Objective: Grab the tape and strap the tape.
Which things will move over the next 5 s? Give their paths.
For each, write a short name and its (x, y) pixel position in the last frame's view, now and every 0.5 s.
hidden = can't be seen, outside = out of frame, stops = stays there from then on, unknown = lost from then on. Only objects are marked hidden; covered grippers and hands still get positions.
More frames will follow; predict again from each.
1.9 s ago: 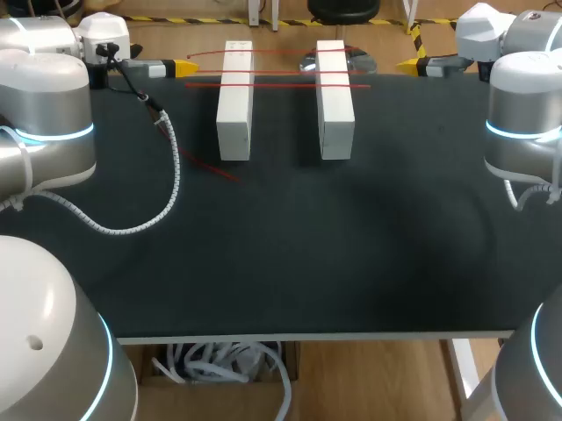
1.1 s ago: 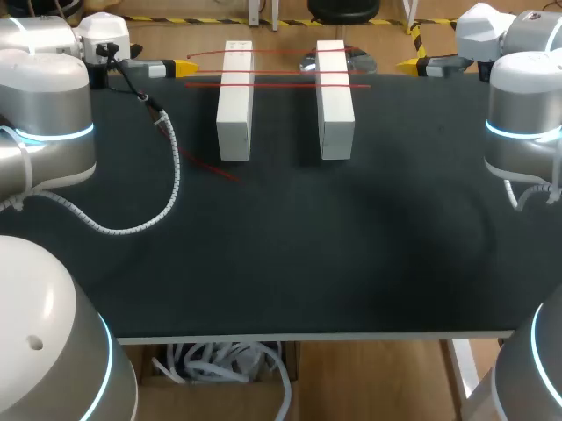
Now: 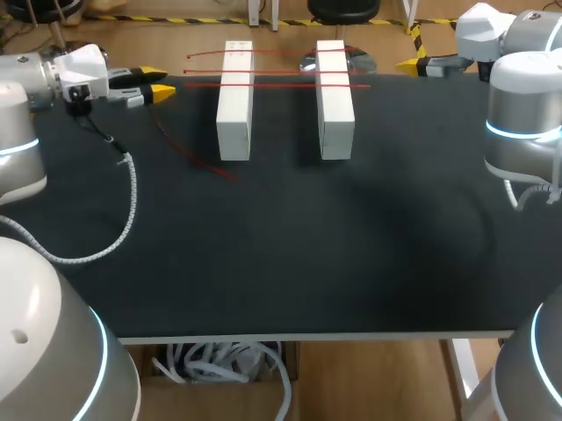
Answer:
robot's left gripper: (163, 82) (167, 80) (171, 81) (176, 81) (180, 79) (185, 80) (186, 84) (188, 85) stops

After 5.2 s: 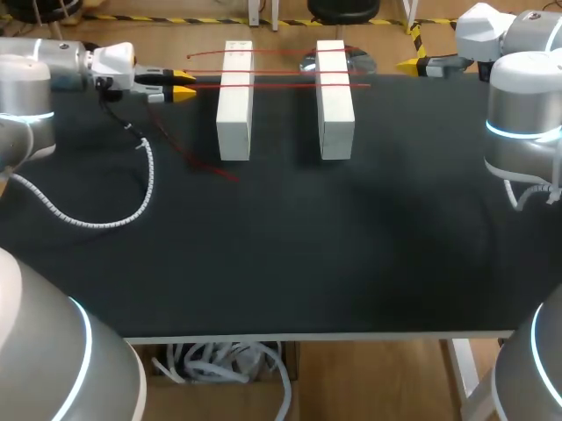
red cable tie: (278, 85) (278, 85) (278, 85) (278, 85) (278, 85) (278, 85) (278, 85) (278, 86) (279, 74) (280, 62) (280, 44)
robot's left gripper: (189, 85) (186, 83) (184, 83) (184, 84) (184, 85) (185, 87) (186, 87) (186, 86) (182, 78) (179, 59) (190, 27)

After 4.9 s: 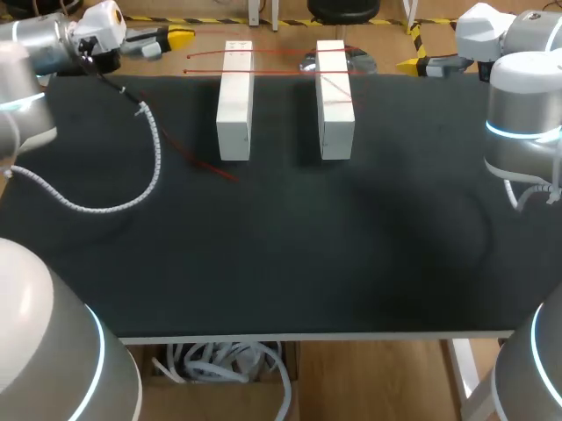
red cable tie: (281, 52) (277, 12) (332, 11) (335, 12) (357, 10) (378, 9) (367, 13) (397, 4) (385, 11) stops
robot's left gripper: (188, 32) (196, 10) outside outside outside outside outside outside stops
robot's right gripper: (426, 45) (426, 45) (426, 45) (426, 45) (426, 45) (426, 45) (426, 45) (426, 45) (426, 45) (421, 43) (422, 34)

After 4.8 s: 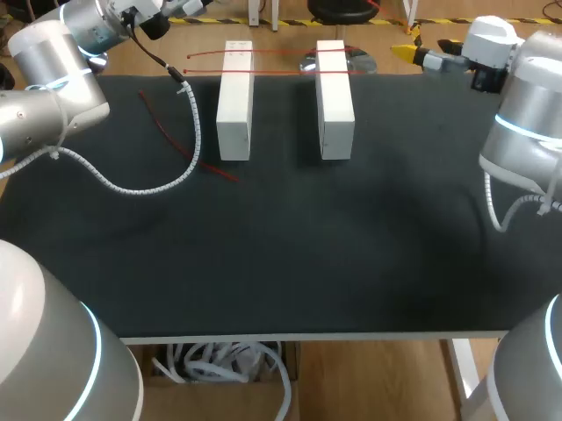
robot's right gripper: (418, 45) (424, 33) (416, 36) (423, 33) (422, 51) (445, 65) (474, 64) (467, 49) (449, 50) (436, 44) (413, 26)

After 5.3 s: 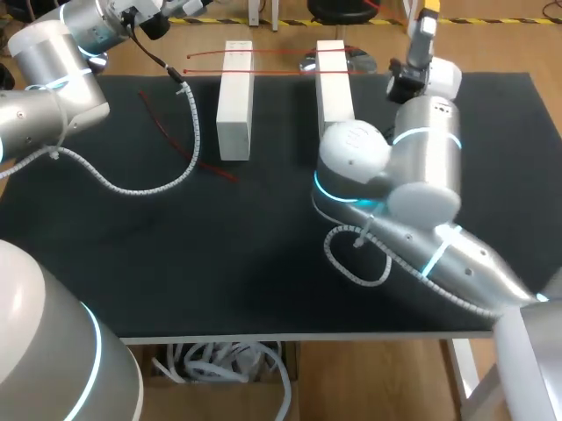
robot's right gripper: (412, 29) (416, 18) (408, 19) (424, 11) (419, 14) (418, 16) (415, 19) (414, 20) (412, 21) (408, 22) (406, 23)

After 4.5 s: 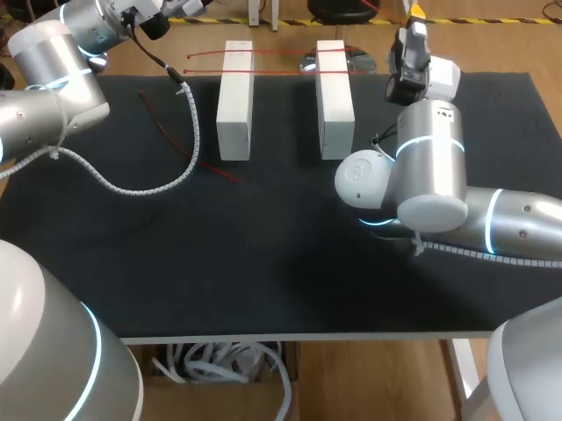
red cable tie: (384, 13) (384, 13) (384, 13) (379, 16) (372, 15) (365, 16) (360, 16) (350, 19) (328, 31) (320, 42) (320, 45)
robot's right gripper: (408, 22) (406, 23) (402, 19) (401, 23) (403, 25) (403, 28) (403, 29) (401, 33) (393, 39) (391, 46) (392, 50)

